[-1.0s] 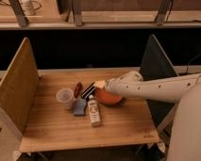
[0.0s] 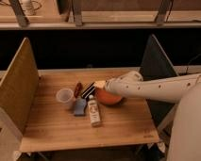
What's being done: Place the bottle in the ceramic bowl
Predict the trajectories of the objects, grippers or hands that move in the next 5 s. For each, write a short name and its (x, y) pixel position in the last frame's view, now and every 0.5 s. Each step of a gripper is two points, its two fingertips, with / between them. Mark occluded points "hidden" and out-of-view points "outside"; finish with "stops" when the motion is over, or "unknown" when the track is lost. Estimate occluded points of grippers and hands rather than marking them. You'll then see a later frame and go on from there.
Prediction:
white labeled plastic bottle: (94, 112) (94, 112) (94, 112) (94, 112) (94, 112) (94, 112) (94, 112) (93, 112) (87, 112) (85, 110) (90, 103)
blue sponge: (80, 107) (80, 107) (80, 107) (80, 107) (80, 107) (80, 107) (80, 107) (79, 107) (77, 106) (74, 107) (73, 108)
robot's right gripper: (95, 86)/(112, 93) (95, 86)/(112, 93) (95, 86)/(112, 93) (89, 92)/(108, 95) (85, 103)/(104, 99) (84, 104)/(102, 99) (80, 107)/(98, 103) (78, 111)/(97, 108) (78, 113)/(92, 110) (81, 114)/(87, 112) (84, 106)/(88, 105)

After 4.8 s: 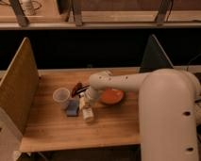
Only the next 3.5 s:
white labeled plastic bottle: (86, 108) (97, 96) (108, 86) (112, 83) stops
robot's right gripper: (83, 110)/(87, 109) (88, 100)/(92, 99) (104, 89)/(108, 88) (109, 85)/(114, 85) (108, 85)/(114, 85) (108, 85)/(113, 85) (110, 85)/(112, 85) (105, 85)/(117, 85)

